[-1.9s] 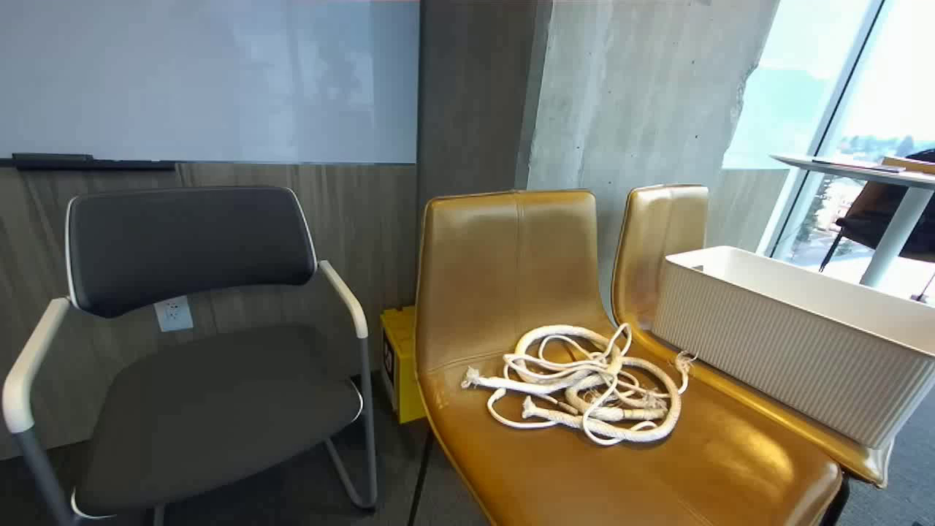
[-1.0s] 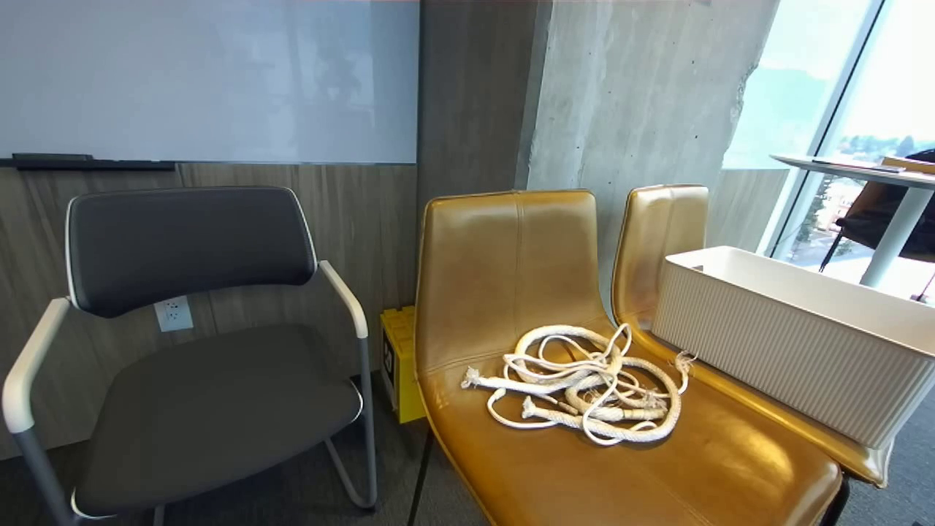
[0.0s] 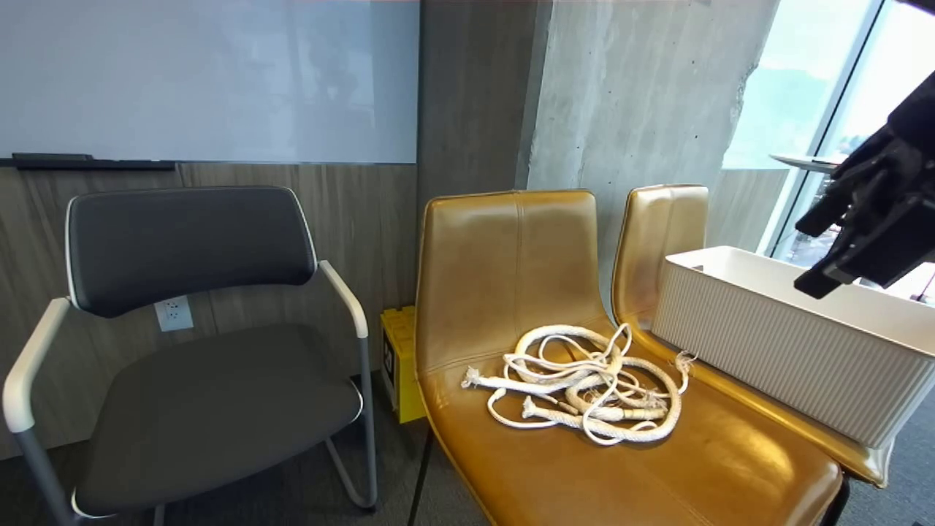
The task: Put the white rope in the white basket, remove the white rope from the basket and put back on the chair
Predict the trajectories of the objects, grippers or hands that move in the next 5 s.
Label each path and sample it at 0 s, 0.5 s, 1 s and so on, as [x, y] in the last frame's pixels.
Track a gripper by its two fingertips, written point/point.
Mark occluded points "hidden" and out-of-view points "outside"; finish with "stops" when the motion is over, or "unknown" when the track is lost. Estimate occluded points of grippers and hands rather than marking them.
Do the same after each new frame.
white rope: [581, 384] [581, 384] [581, 384] [581, 384] [581, 385] [579, 387] [580, 387] [601, 367] [645, 310] [739, 208] [847, 166]
gripper: [802, 231]/[803, 286] [655, 264]/[674, 318] [590, 299]/[625, 347] [571, 333]/[606, 374] [574, 371]/[606, 411] [566, 387]/[587, 415] [570, 405]/[573, 409] [591, 373]/[591, 373] [657, 251]/[657, 251] [767, 107]/[767, 107] outside

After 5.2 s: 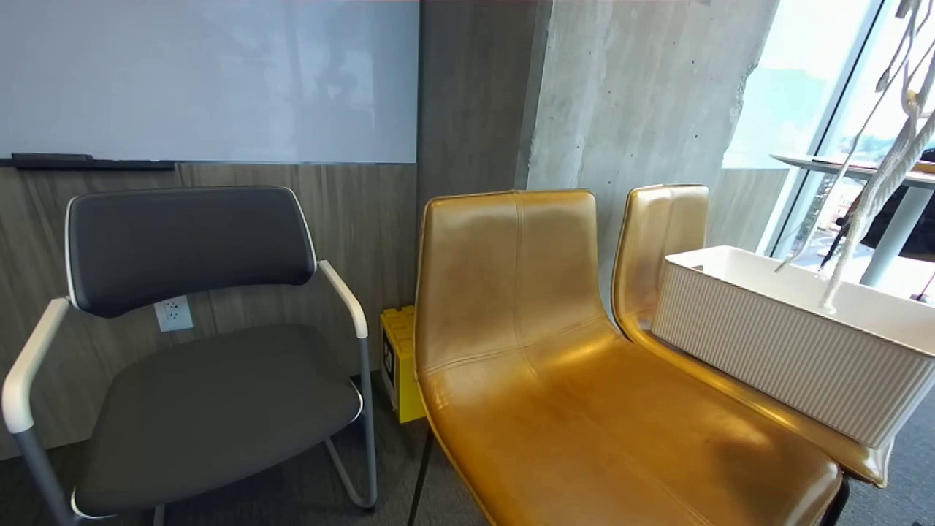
white rope: [885, 161] [891, 172] [884, 193] [877, 215] hidden hidden hidden hidden hidden hidden hidden
gripper: outside outside [931, 82]/[931, 82] [883, 156]/[883, 156] [879, 180]/[879, 180] [872, 167]/[869, 182] [867, 158]/[861, 189] [847, 218]/[839, 249] [825, 298]/[812, 323] [788, 329]/[774, 353] [778, 340]/[765, 364]

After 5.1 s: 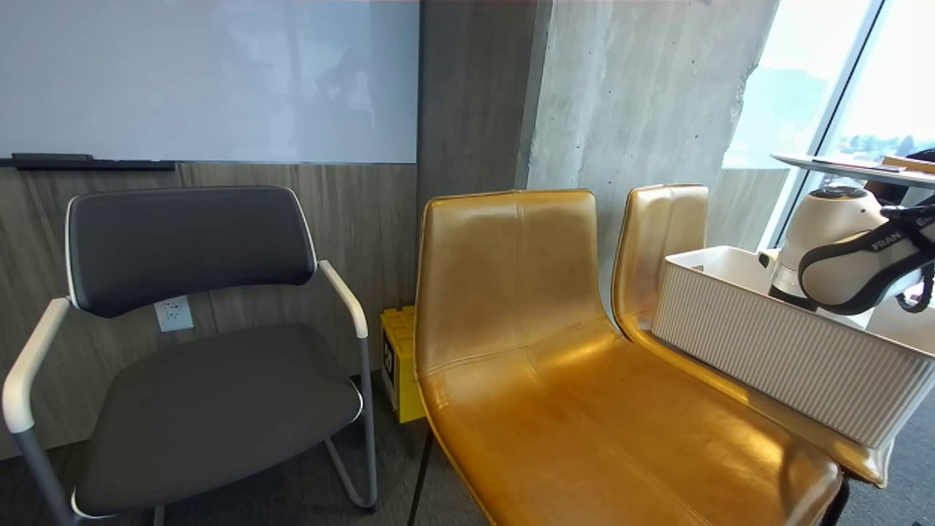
white rope: hidden hidden hidden [777, 292] [732, 254] [665, 240] [593, 238] [565, 269] [595, 316] [624, 353] [621, 390]
gripper: [777, 341]/[764, 364] [774, 345]/[768, 354] [781, 346]/[780, 348] [773, 260]/[772, 262] [725, 158]/[725, 160] [618, 91]/[617, 94] [529, 72]/[528, 74] [523, 118]/[521, 121] [577, 201]/[575, 203] [636, 249]/[634, 251] [628, 299]/[627, 301]

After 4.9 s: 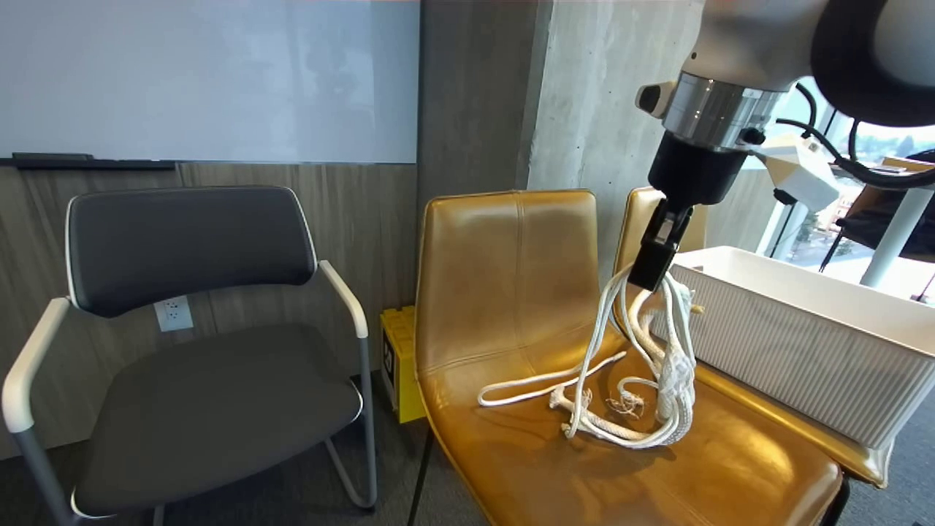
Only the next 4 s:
white rope: [631, 374] [592, 433] [529, 479] [565, 422] [578, 403] [556, 434] [551, 441] stops
gripper: [640, 284]/[639, 287] [583, 430]/[582, 436] [567, 516]/[567, 525] [622, 331]/[621, 334] [646, 291]/[645, 294] [653, 245]/[647, 272] [678, 218]/[670, 248] stops

